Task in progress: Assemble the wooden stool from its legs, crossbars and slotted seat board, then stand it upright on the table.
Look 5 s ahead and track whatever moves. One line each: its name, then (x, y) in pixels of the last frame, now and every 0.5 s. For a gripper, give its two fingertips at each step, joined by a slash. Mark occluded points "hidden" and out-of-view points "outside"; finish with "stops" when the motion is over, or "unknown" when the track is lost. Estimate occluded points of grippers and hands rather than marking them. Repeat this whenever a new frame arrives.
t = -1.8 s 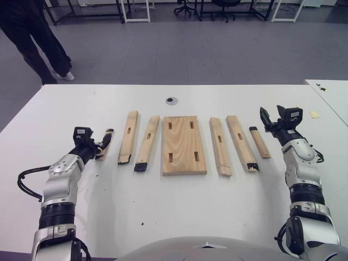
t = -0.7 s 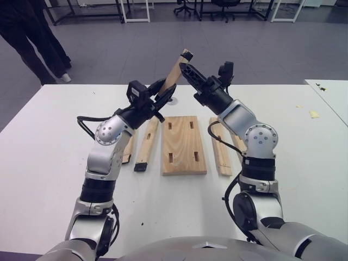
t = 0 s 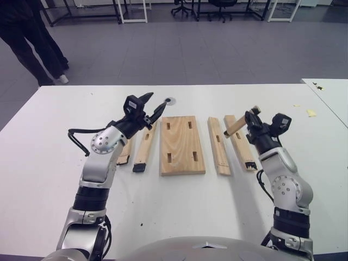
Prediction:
short wooden crossbar: (242, 122) (235, 127) (228, 127) (227, 126) (230, 127) (231, 128) (229, 130) (226, 131) (228, 130) (230, 126) (213, 109)
plain wooden leg: (219, 146) (219, 146) (217, 146) (220, 147) (219, 147) (219, 146) (222, 147) (224, 147) (225, 147) (224, 143) (202, 119)
left gripper: (153, 92)/(166, 102) (147, 92)/(162, 99) (146, 92)/(161, 99) (145, 93)/(159, 100) (145, 93)/(159, 100) (146, 93)/(160, 100) (147, 95)/(161, 102) (148, 96)/(163, 104) (147, 98)/(162, 105) (152, 102)/(166, 107) (171, 98)/(176, 97)
right gripper: (246, 111)/(254, 109) (241, 117)/(249, 116) (230, 116)/(238, 115) (227, 116)/(234, 114) (232, 117)/(239, 115) (235, 119)/(243, 117) (229, 120)/(237, 118) (224, 121)/(232, 120) (221, 144)/(238, 138) (221, 146)/(235, 140) (205, 130)/(217, 121)

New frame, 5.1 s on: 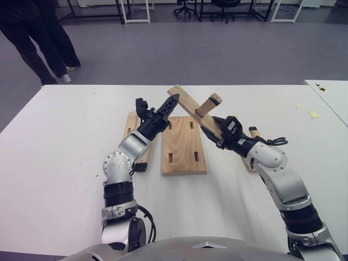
short wooden crossbar: (208, 105) (204, 110) (181, 122) (163, 132) (169, 135) (180, 138) (185, 140) (189, 141) (192, 143) stops
plain wooden leg: (197, 113) (189, 115) (161, 127) (139, 137) (141, 137) (151, 135) (157, 135) (160, 136) (164, 136) stops
slotted wooden seat board: (183, 145) (183, 145) (183, 145) (182, 146) (177, 148) (180, 146) (183, 146) (185, 146) (188, 147) stops
left gripper: (175, 97)/(179, 94) (180, 102)/(184, 97) (147, 115)/(155, 110) (122, 125)/(132, 120) (128, 123)/(139, 119) (142, 122)/(154, 120) (143, 129)/(157, 128) (140, 139)/(158, 139) (136, 149)/(158, 150) (136, 149)/(156, 151) (138, 147)/(153, 151)
right gripper: (201, 126)/(213, 116) (194, 131)/(206, 120) (207, 141)/(219, 131) (214, 151)/(226, 141) (202, 157)/(212, 145) (203, 155)/(213, 143) (212, 153)/(223, 142) (221, 150)/(234, 141) (231, 148)/(245, 140) (230, 133)/(244, 126) (226, 115)/(240, 108)

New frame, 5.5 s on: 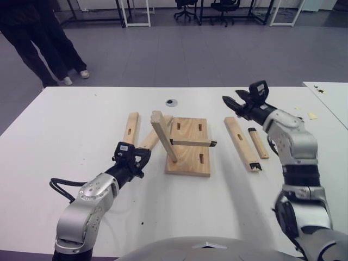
short wooden crossbar: (193, 143) (193, 143) (198, 144) (199, 144) stops
plain wooden leg: (165, 136) (165, 136) (170, 139) (170, 140) (170, 140) (170, 140) (170, 140) (170, 140) (170, 140) (171, 140) (173, 140)
wooden leg with black tip: (153, 137) (168, 95) (170, 108) (168, 131) (165, 139) (164, 139) (166, 138) (180, 91) (189, 94) (207, 107) (227, 122)
left gripper: (139, 145)/(151, 150) (151, 108)/(160, 118) (160, 106)/(168, 119) (142, 142)/(150, 148) (142, 131)/(154, 140) (149, 141)/(163, 150) (152, 146)/(163, 154) (160, 101)/(171, 111) (168, 102)/(179, 113) (168, 118)/(178, 129) (165, 138)/(176, 148)
right gripper: (222, 96)/(235, 91) (202, 78)/(204, 86) (204, 65)/(204, 74) (212, 94)/(214, 100) (215, 108)/(219, 112) (214, 110)/(217, 113) (212, 111)/(216, 115) (204, 70)/(204, 78) (206, 70)/(209, 75) (221, 83)/(228, 87) (240, 99)/(249, 103)

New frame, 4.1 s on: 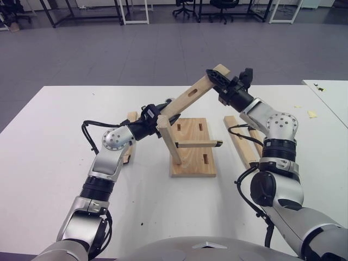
short wooden crossbar: (199, 144) (200, 144) (201, 143) (202, 142) (202, 139) (201, 137) (199, 137) (197, 136) (195, 135) (194, 134) (193, 132)
wooden leg with black tip: (190, 95) (211, 110) (231, 125) (246, 136) (239, 130) (234, 127) (231, 127) (229, 127) (226, 127) (224, 128) (222, 130)
slotted wooden seat board: (192, 147) (193, 147) (193, 147) (193, 147) (192, 146) (191, 144) (189, 144) (187, 143) stops
left gripper: (170, 102)/(181, 114) (167, 122)/(178, 132) (164, 142)/(175, 151) (159, 154)/(171, 162) (149, 134)/(164, 142) (150, 118)/(165, 126) (168, 107)/(178, 117) (185, 96)/(192, 108) (197, 95)/(201, 106) (201, 106)/(204, 116) (205, 118)/(207, 127)
right gripper: (206, 70)/(210, 74) (225, 86)/(232, 91) (244, 102)/(253, 107) (257, 114)/(268, 119) (246, 108)/(258, 113) (238, 105)/(250, 110) (235, 105)/(247, 110) (232, 105)/(244, 109) (229, 106)/(241, 110) (226, 108)/(238, 112) (223, 111)/(235, 115)

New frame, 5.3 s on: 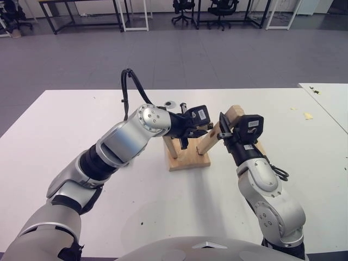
short wooden crossbar: (192, 131) (192, 129) (193, 128) (195, 127) (197, 128) (196, 131) (197, 133) (204, 132) (197, 135) (187, 138) (185, 139)
plain wooden leg: (166, 134) (166, 133) (167, 132) (171, 132) (173, 135) (174, 140) (176, 143) (180, 140) (171, 138) (158, 135) (156, 135)
wooden leg with black tip: (220, 130) (220, 129) (218, 127) (220, 125) (222, 125) (219, 126) (219, 127) (229, 128) (224, 135) (216, 143) (214, 145)
slotted wooden seat board: (185, 142) (184, 142) (184, 141) (184, 141) (185, 143) (183, 147) (182, 149) (189, 147) (187, 147) (183, 148) (183, 148)
left gripper: (207, 126)/(208, 133) (201, 88)/(204, 97) (194, 87)/(197, 97) (188, 121)/(190, 131) (188, 123)/(190, 134) (183, 118)/(185, 128) (173, 115)/(175, 124) (140, 117)/(146, 124) (139, 117)/(144, 125) (146, 116)/(150, 126) (185, 106)/(186, 117)
right gripper: (221, 112)/(233, 116) (220, 111)/(233, 115) (218, 110)/(231, 113) (218, 108)/(232, 111) (221, 108)/(235, 110) (216, 110)/(232, 109) (213, 115)/(230, 112) (217, 133)/(233, 130) (217, 147)/(231, 141) (216, 160)/(226, 150) (244, 116)/(253, 107)

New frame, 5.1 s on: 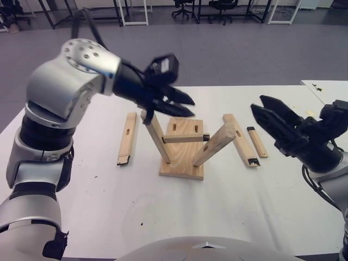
short wooden crossbar: (185, 139) (183, 139) (180, 137) (180, 136) (179, 136) (175, 139) (173, 140) (175, 136) (170, 131) (144, 126) (146, 125)
plain wooden leg: (156, 135) (152, 135) (150, 134) (151, 133) (150, 134) (146, 135) (143, 135) (146, 131) (142, 126) (115, 123) (117, 122)
wooden leg with black tip: (214, 145) (210, 146) (208, 144) (208, 142) (207, 142) (205, 143) (203, 142) (206, 136) (200, 130) (171, 121) (173, 121)
slotted wooden seat board: (183, 148) (182, 149) (179, 148) (179, 147) (179, 147) (177, 147) (176, 147) (176, 143) (171, 138) (151, 132) (152, 132)
left gripper: (195, 104)/(195, 115) (192, 127)/(191, 136) (191, 131)/(190, 139) (191, 131)/(190, 139) (190, 132)/(190, 139) (187, 135)/(186, 142) (185, 136)/(184, 144) (192, 124)/(193, 138) (182, 96)/(187, 113) (118, 43)/(134, 49) (123, 120)/(134, 127)
right gripper: (251, 104)/(260, 96) (206, 136)/(218, 122) (204, 136)/(221, 123) (204, 128)/(222, 115) (206, 100)/(223, 90) (206, 105)/(222, 94) (206, 109)/(222, 96) (211, 102)/(228, 91) (216, 90)/(234, 80) (214, 77)/(233, 67) (186, 128)/(200, 121)

